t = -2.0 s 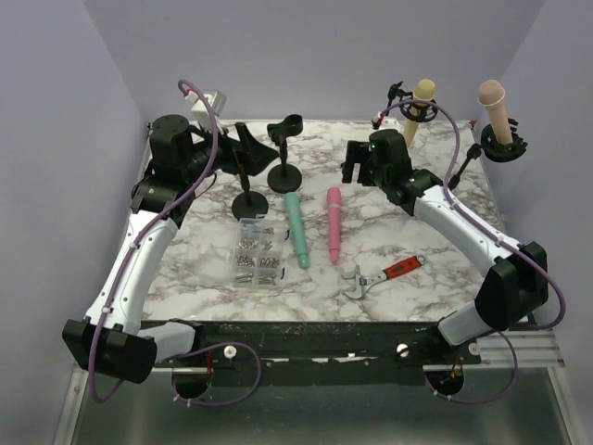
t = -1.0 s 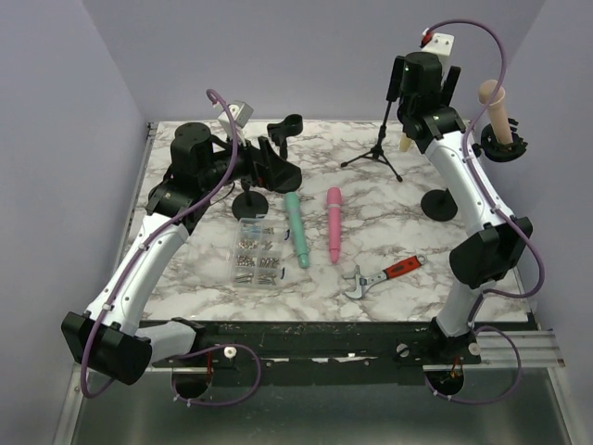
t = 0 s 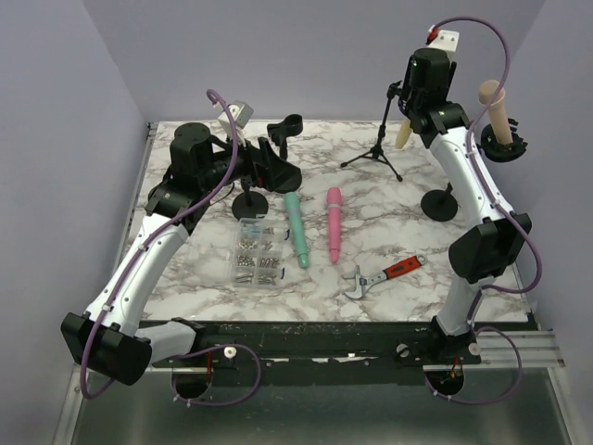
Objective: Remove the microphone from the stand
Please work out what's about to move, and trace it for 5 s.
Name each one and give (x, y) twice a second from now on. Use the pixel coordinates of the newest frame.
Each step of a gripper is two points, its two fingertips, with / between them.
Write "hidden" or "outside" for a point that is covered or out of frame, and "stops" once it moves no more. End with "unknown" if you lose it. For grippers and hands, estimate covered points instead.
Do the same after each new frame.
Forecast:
yellow microphone: (416, 109) (431, 71) (420, 65) (389, 90) (338, 180) (353, 217) (350, 215) (344, 217) (334, 218) (330, 220) (327, 220)
pink microphone: (334, 223) (334, 223) (334, 223) (334, 223) (334, 223) (334, 223) (334, 223) (330, 225) (313, 226) (308, 227) (308, 227)
robot's right gripper: (416, 84)/(435, 87) (433, 44)/(455, 48) (433, 31)/(456, 32) (398, 63)/(418, 60) (329, 150)/(346, 144) (341, 183)/(357, 179) (341, 184)/(356, 181) (336, 188)/(350, 186) (324, 190)/(338, 190) (321, 193)/(340, 192) (347, 174)/(366, 173)

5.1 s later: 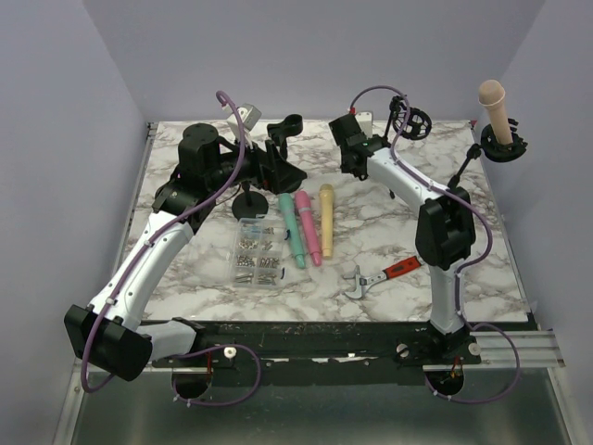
robot's right gripper: (355, 167)/(372, 167) (372, 137)/(386, 138) (376, 139)/(390, 139) (376, 143)/(389, 144) (381, 146)/(387, 146) (388, 150)/(392, 148) (381, 155)/(392, 147) (372, 151)/(390, 149) (386, 150)/(398, 152) (388, 151)/(395, 151) (389, 153)/(393, 149)

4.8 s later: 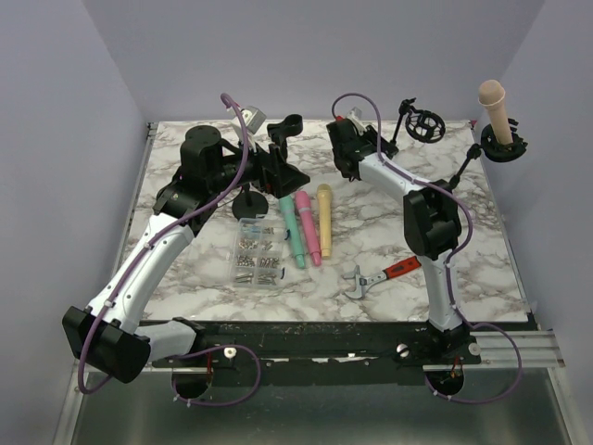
black tripod stand with shock mount: (400, 146) (399, 146) (395, 146) (394, 146) (394, 146) (391, 150) (387, 157) (385, 162) stops
robot's right gripper: (389, 153)/(394, 150) (385, 154)/(393, 148) (368, 153)/(385, 144) (362, 111)/(385, 108) (391, 85)/(410, 86) (400, 103)/(409, 104) (392, 127)/(401, 128) (385, 131)/(397, 131) (381, 122)/(412, 121) (432, 109)/(475, 114) (476, 115)/(518, 126)

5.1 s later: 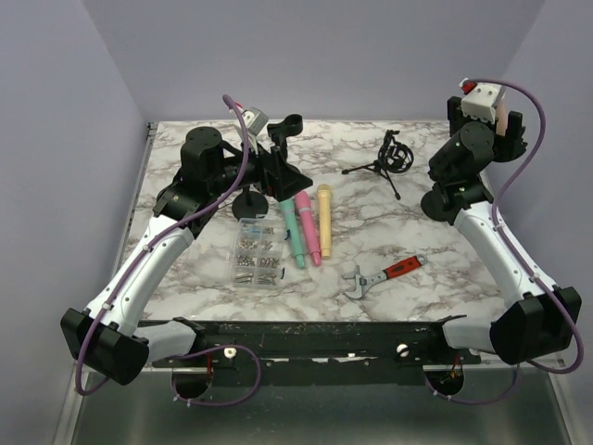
peach microphone: (497, 113) (497, 113) (497, 112) (500, 109) (495, 90) (458, 74) (379, 136) (337, 207) (344, 215) stops
robot's right gripper: (482, 113)/(523, 124) (486, 99)/(527, 106) (487, 100)/(511, 103) (490, 99)/(508, 100) (503, 79)/(524, 82) (447, 50)/(466, 48) (375, 121)/(386, 125) (329, 191)/(342, 192) (337, 203)/(349, 204) (335, 201)/(347, 202) (336, 207)/(347, 208)

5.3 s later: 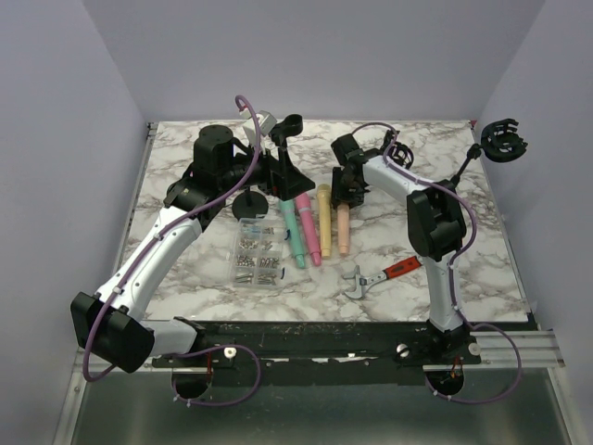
black round-base stand with shock mount: (473, 168) (473, 168) (473, 168) (473, 168) (473, 168) (473, 168) (473, 168) (472, 168) (471, 166) (466, 176) (464, 181)
robot's right gripper: (335, 206)/(348, 207) (334, 183)/(350, 184) (373, 135)/(398, 136) (460, 141)/(479, 156) (470, 147)/(483, 175) (479, 139)/(486, 163) (477, 144)/(482, 164) (476, 144)/(479, 157) (472, 144)/(477, 156) (462, 161)/(468, 172) (460, 168)/(466, 178)

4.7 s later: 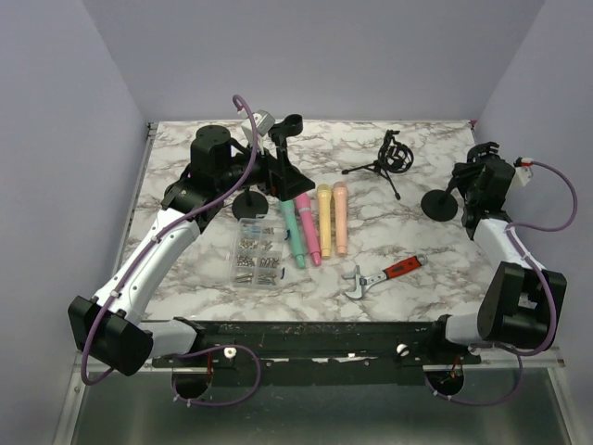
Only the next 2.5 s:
robot's left gripper: (296, 172)/(315, 183) (296, 172)/(315, 183) (296, 171)/(315, 183) (296, 170)/(315, 182) (284, 189)/(303, 203) (240, 223)/(264, 237)
robot's right gripper: (459, 168)/(465, 179) (457, 170)/(468, 186) (447, 184)/(466, 206) (388, 193)/(414, 206) (366, 211)/(391, 220) (383, 227)/(407, 234)

